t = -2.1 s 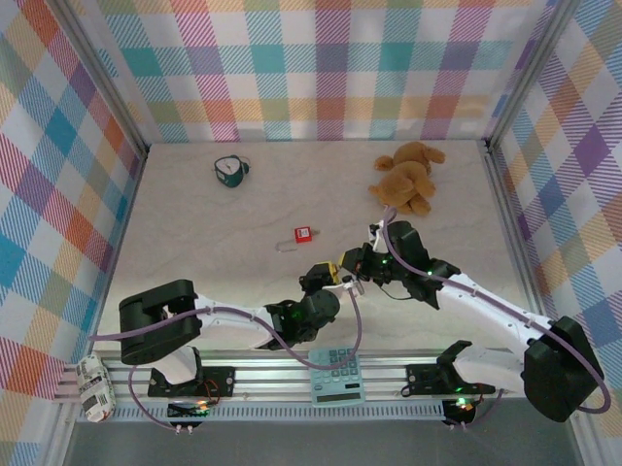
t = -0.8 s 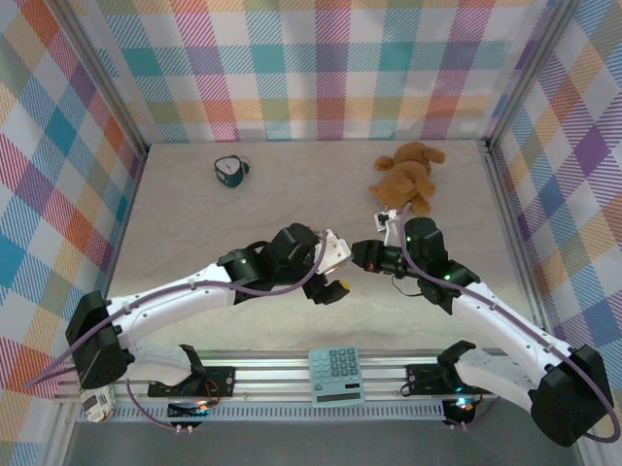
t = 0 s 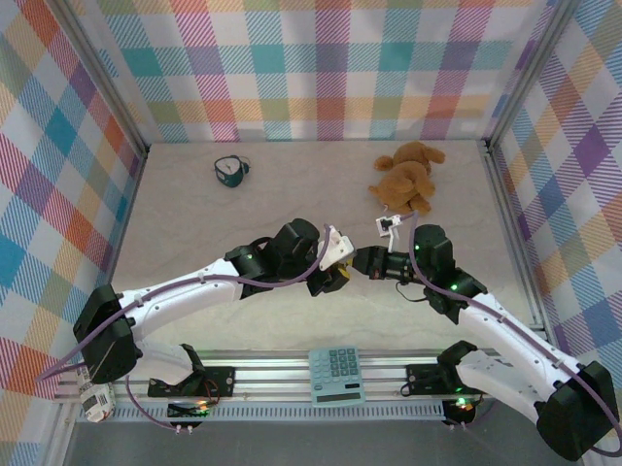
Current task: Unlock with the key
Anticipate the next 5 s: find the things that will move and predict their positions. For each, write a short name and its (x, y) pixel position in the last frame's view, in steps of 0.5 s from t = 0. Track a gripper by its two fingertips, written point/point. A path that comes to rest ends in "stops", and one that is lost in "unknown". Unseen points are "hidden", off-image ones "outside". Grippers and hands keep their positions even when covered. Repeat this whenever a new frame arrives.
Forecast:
robot's left gripper: (341, 263)/(347, 275) (341, 266)/(346, 275) (338, 268)/(343, 276) (336, 270)/(341, 278) (338, 272)/(343, 281) (338, 271)/(342, 280) (334, 270)/(338, 279) (331, 266)/(335, 276) (329, 257)/(334, 267) (343, 266)/(347, 275) (348, 274)/(352, 284)
robot's right gripper: (346, 256)/(346, 256) (346, 257)/(347, 257) (346, 258)/(349, 259) (344, 259)/(347, 259) (342, 263)/(345, 263) (342, 264)/(343, 264) (338, 265)/(339, 265) (335, 264)/(336, 264) (334, 258)/(334, 258) (345, 268)/(352, 270) (345, 273)/(352, 273)

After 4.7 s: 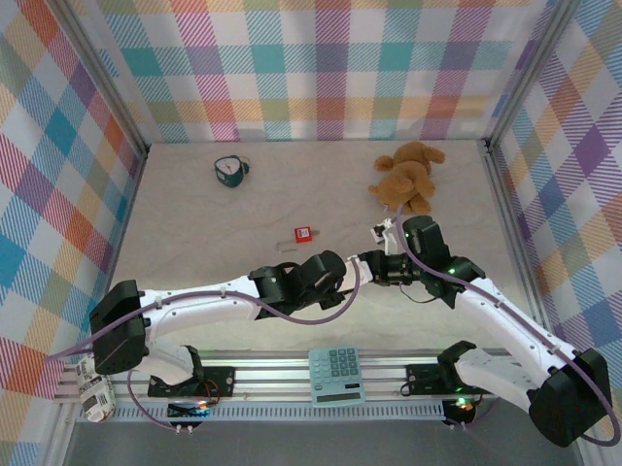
brass padlock with key: hidden hidden hidden hidden hidden hidden hidden (336, 274) (330, 273) (325, 275) (328, 287)
robot's left gripper: (346, 270)/(350, 280) (347, 278)/(350, 287) (347, 283)/(351, 292) (348, 286)/(352, 294) (349, 285)/(353, 293) (347, 279)/(353, 289) (339, 274)/(352, 295) (335, 255)/(352, 282) (309, 267)/(317, 273) (307, 271)/(307, 271) (305, 264)/(305, 264)
robot's right gripper: (345, 270)/(352, 272) (343, 275)/(349, 276) (344, 278)/(349, 278) (344, 279)/(346, 279) (347, 277)/(347, 277) (345, 272)/(346, 272) (344, 276)/(345, 277) (343, 276)/(343, 276) (339, 270)/(339, 270) (333, 265)/(334, 265) (337, 277)/(337, 277)

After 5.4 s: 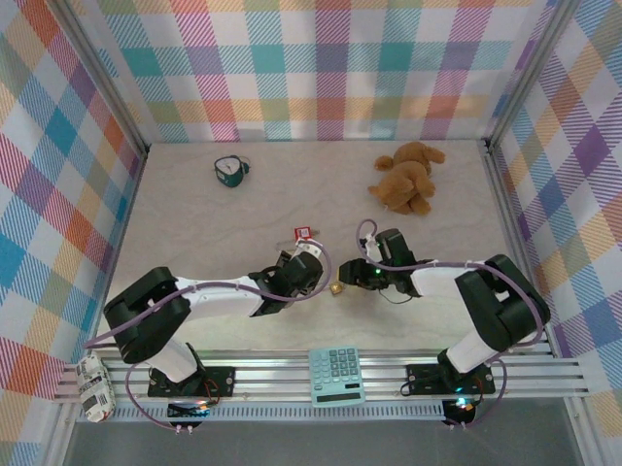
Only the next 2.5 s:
robot's left gripper: (293, 257)/(313, 267) (256, 221)/(295, 230) (199, 244)/(235, 247) (197, 233)/(230, 232) (199, 227)/(231, 225) (199, 228)/(232, 226)
robot's right gripper: (338, 275)/(348, 278) (372, 229)/(405, 230) (390, 236)/(423, 226) (407, 231)/(440, 228) (411, 221)/(443, 221) (411, 222)/(442, 222)

